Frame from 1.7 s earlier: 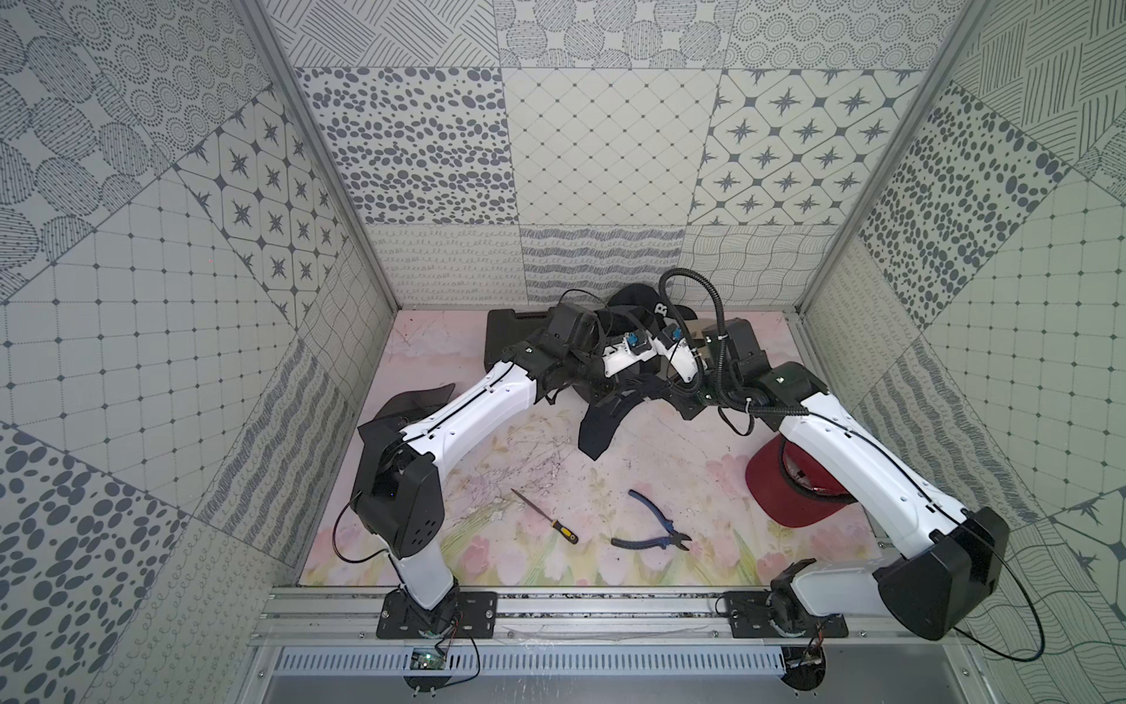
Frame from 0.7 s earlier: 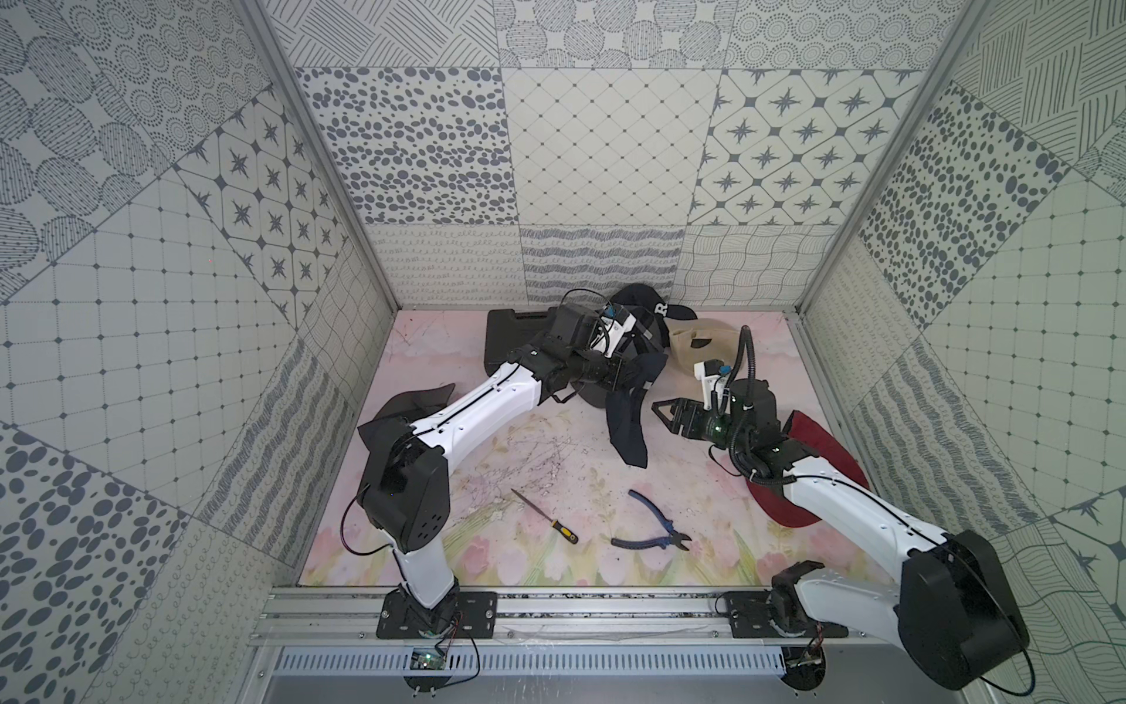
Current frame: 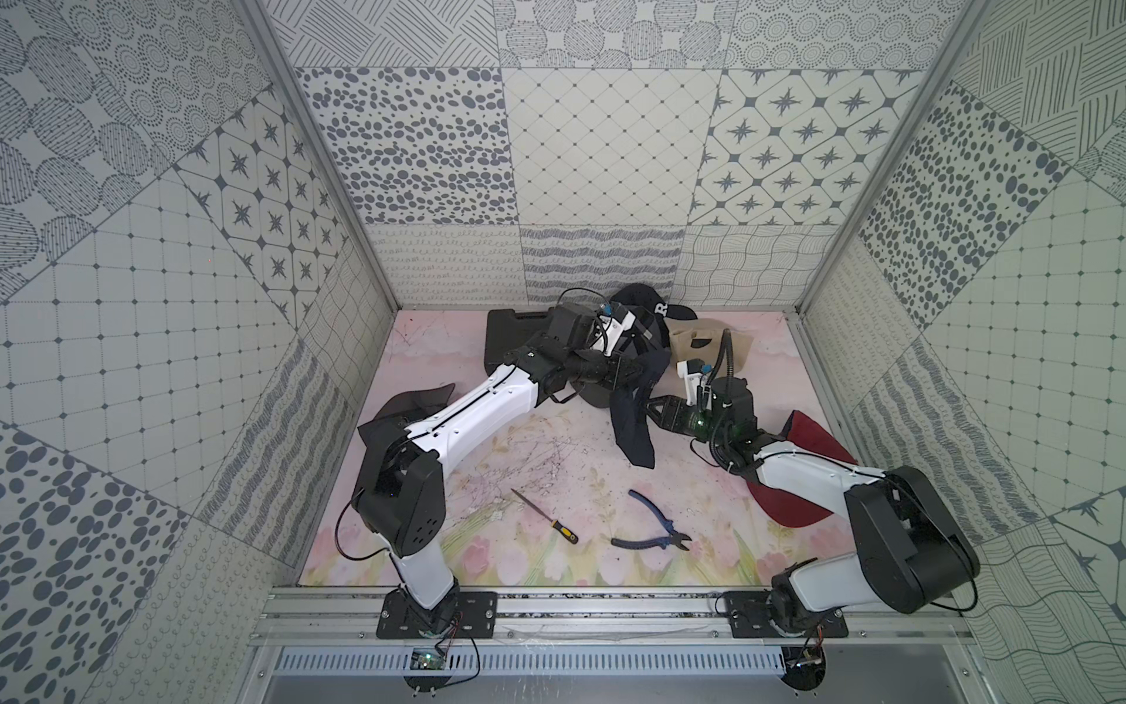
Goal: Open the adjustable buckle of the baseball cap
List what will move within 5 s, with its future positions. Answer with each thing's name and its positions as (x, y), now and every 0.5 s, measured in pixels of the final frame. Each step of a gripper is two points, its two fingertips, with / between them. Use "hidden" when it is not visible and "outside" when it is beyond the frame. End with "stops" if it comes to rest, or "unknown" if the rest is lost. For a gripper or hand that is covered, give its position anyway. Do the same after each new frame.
navy baseball cap: (635, 398) (629, 399) (618, 403) stops
robot's left gripper: (639, 369)/(640, 370) (636, 366)/(637, 367) (603, 362)/(621, 367) (588, 368)/(607, 378) (590, 380)/(607, 398) (602, 370)/(618, 389) (615, 369)/(625, 382) (623, 370)/(623, 371) (623, 376)/(623, 376) stops
robot's right gripper: (640, 403)/(649, 406) (643, 402)/(644, 402) (645, 402)/(646, 402) (637, 399)/(637, 398) (633, 382)/(633, 381) (631, 382)/(632, 382) (631, 385)/(631, 385) (636, 399)/(637, 398) (634, 404)/(647, 398) (648, 375)/(661, 366) (644, 358)/(656, 352)

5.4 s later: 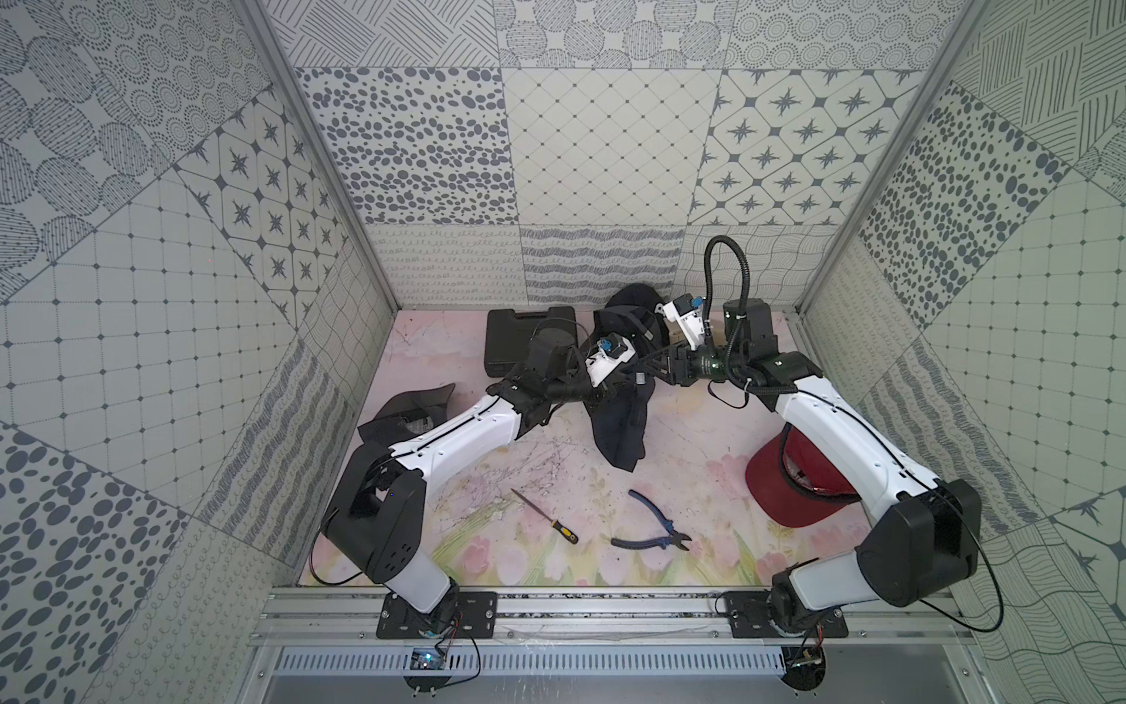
robot's left gripper: (632, 381)/(632, 382) (633, 380)/(633, 381) (637, 372)/(637, 373) (639, 370)/(640, 371) (636, 370)/(636, 370) (635, 370)/(636, 370) (635, 370)/(636, 371) (622, 360)/(639, 379) (619, 374)/(631, 397) (625, 372)/(635, 393) (637, 377)/(638, 378)
robot's right gripper: (638, 363)/(647, 359) (639, 364)/(641, 363) (641, 373)/(642, 373) (645, 380)/(645, 379) (653, 379)/(670, 370) (648, 392)/(659, 387) (642, 388)/(649, 385) (644, 387)/(644, 386) stops

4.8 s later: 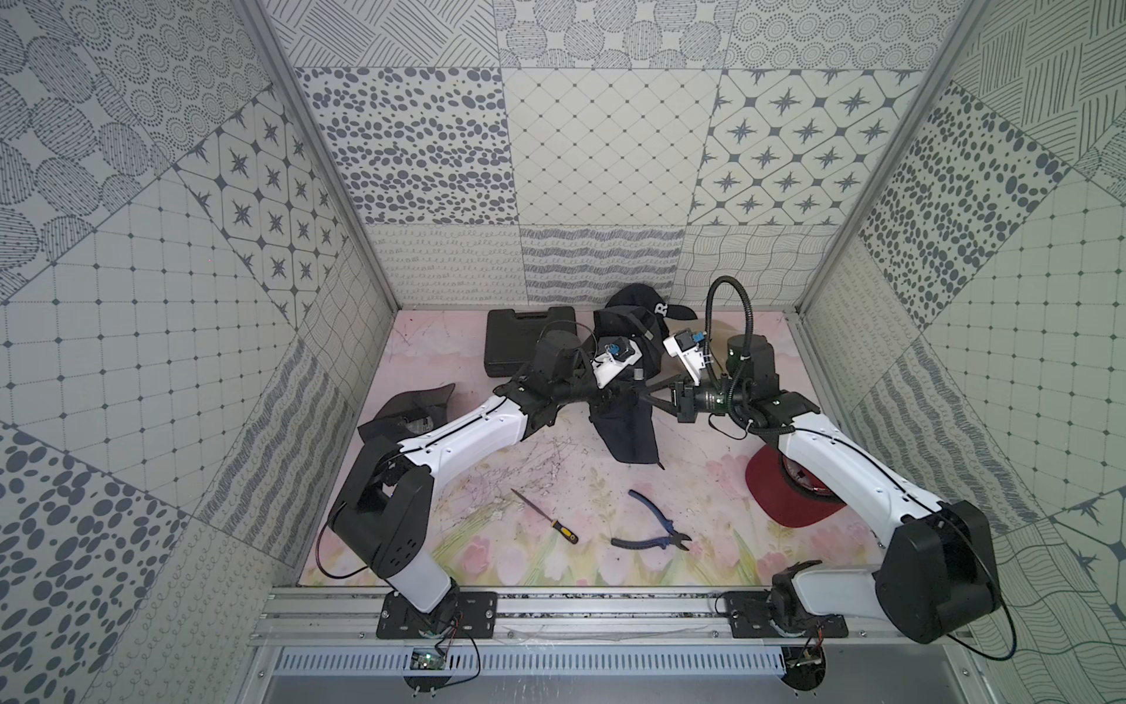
navy baseball cap: (625, 412) (622, 408) (617, 397) (621, 394) (625, 395) (638, 398) (647, 401) (647, 398) (646, 394) stops
robot's left gripper: (631, 372)/(638, 386) (638, 376)/(638, 377) (635, 363)/(636, 363) (637, 359)/(638, 360) (641, 362)/(643, 364) (643, 361)/(652, 373) (649, 371)/(650, 372) (648, 367)/(649, 368) (649, 362)/(650, 362) (649, 357)/(650, 358) (649, 351)/(650, 352)
robot's right gripper: (639, 395)/(640, 395) (642, 393)/(642, 392) (630, 391)/(632, 389) (651, 381)/(664, 376) (657, 366)/(664, 365) (649, 361)/(653, 361) (646, 361)/(650, 360) (663, 361)/(673, 357) (649, 374)/(655, 372) (649, 372)/(650, 371) (657, 378)/(657, 378)

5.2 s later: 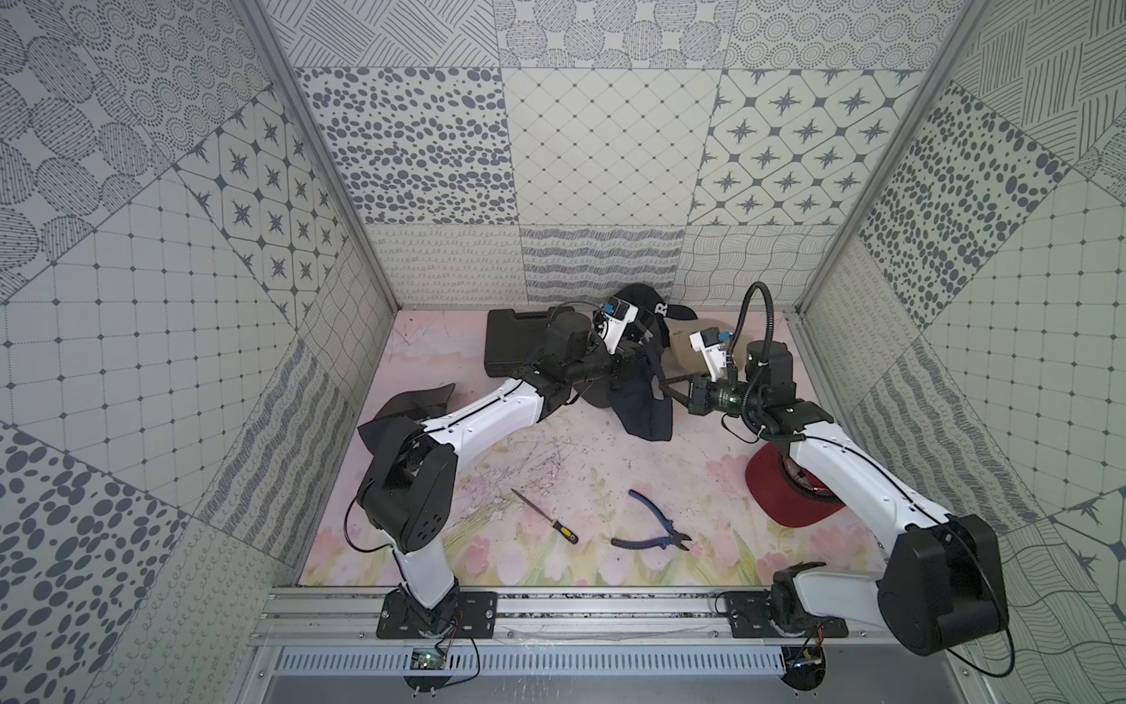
navy baseball cap: (640, 385) (642, 377) (634, 356) (574, 312) (486, 293) (454, 326) (444, 347) (438, 357) stops
robot's left gripper: (648, 349)/(649, 350) (650, 342)/(651, 342) (643, 316)/(644, 317) (571, 261)/(572, 261) (471, 242)/(472, 242) (439, 289)/(440, 289) (443, 322)/(464, 316) (513, 320)/(531, 322) (542, 339)/(559, 343) (546, 342)/(565, 347) (548, 330)/(569, 337)
robot's right gripper: (661, 385)/(661, 385) (668, 399)/(690, 398) (692, 388)/(718, 398) (689, 392)/(713, 402) (686, 396)/(708, 405) (683, 396)/(704, 404) (679, 397)/(700, 407) (660, 389)/(679, 400) (642, 381)/(657, 394) (634, 373)/(643, 382) (645, 371)/(647, 372)

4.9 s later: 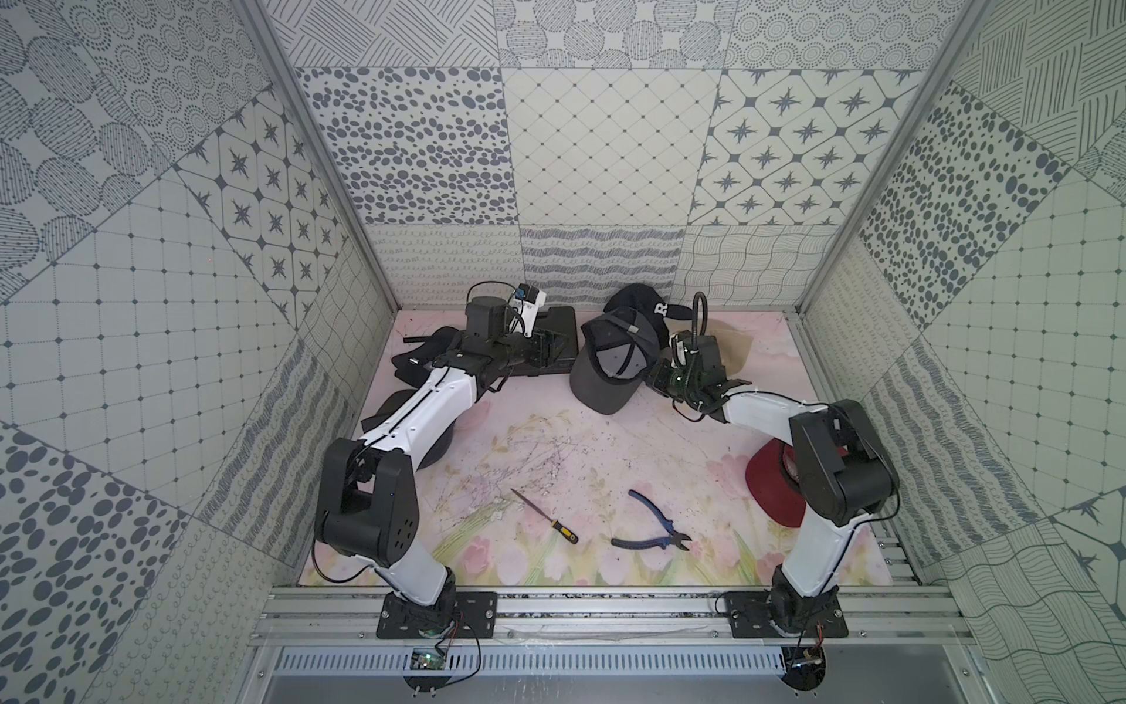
grey baseball cap: (614, 361) (623, 370) (617, 393) (613, 411) (616, 409) (615, 406) (614, 396) (618, 383) stops
robot's left gripper: (548, 335)/(568, 341) (553, 316)/(573, 325) (576, 320)/(594, 337) (606, 348)/(617, 369) (612, 367)/(616, 382) (613, 375)/(613, 375) (612, 363)/(612, 363) (615, 352)/(616, 352) stops
robot's right gripper: (641, 373)/(643, 374) (661, 379)/(663, 379) (666, 396)/(668, 395) (652, 405)/(653, 403) (653, 401)/(654, 399) (646, 396)/(674, 371) (645, 398)/(668, 389) (628, 384)/(643, 389) (620, 374)/(634, 381) (620, 363)/(631, 370) (617, 356)/(631, 364)

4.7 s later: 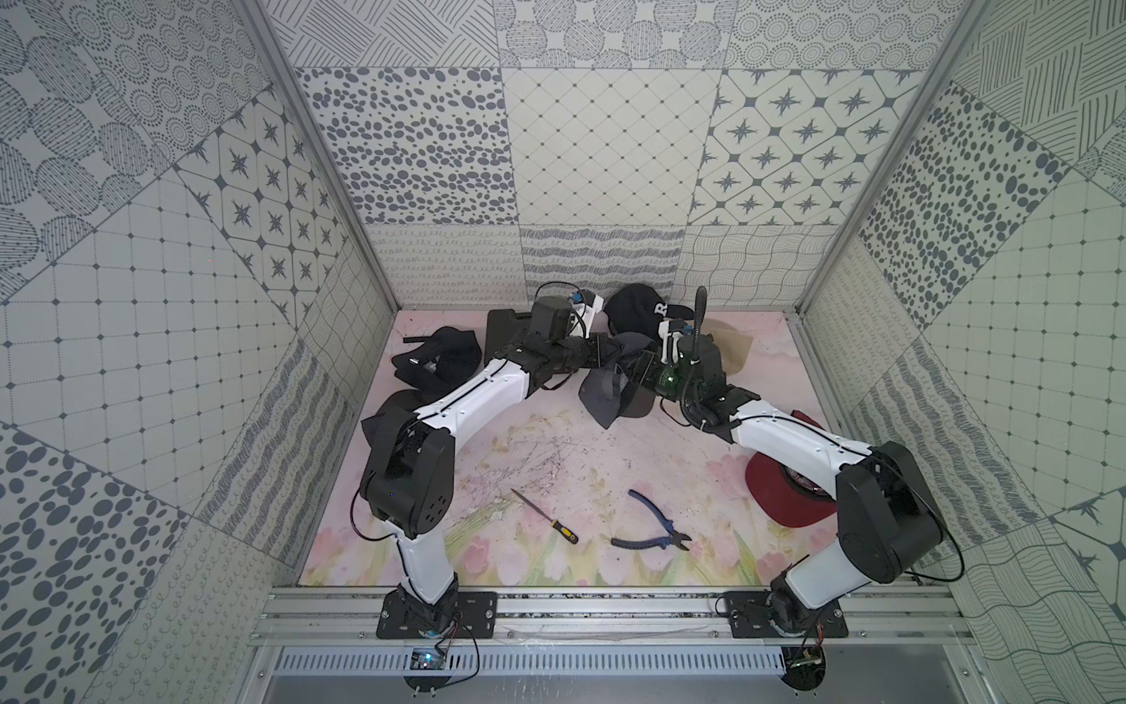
grey baseball cap: (617, 377) (617, 377) (616, 377) (616, 375) (618, 370) (619, 369) (619, 368) (621, 370) (624, 377) (632, 390) (633, 395)
robot's left gripper: (621, 348)/(621, 348) (620, 349)/(621, 349) (620, 348)/(620, 348) (619, 345)/(620, 345) (615, 343)/(615, 343) (616, 339)/(616, 339) (616, 338)/(617, 338) (617, 338)/(618, 338) (600, 335)/(618, 334) (598, 344)/(614, 353) (608, 361)/(620, 374)
robot's right gripper: (619, 359)/(631, 366) (619, 355)/(631, 362) (623, 354)/(629, 357) (632, 358)/(633, 358) (642, 361)/(644, 361) (643, 374)/(661, 383) (625, 382)/(635, 388) (613, 374)/(618, 377) (626, 375)/(627, 375) stops

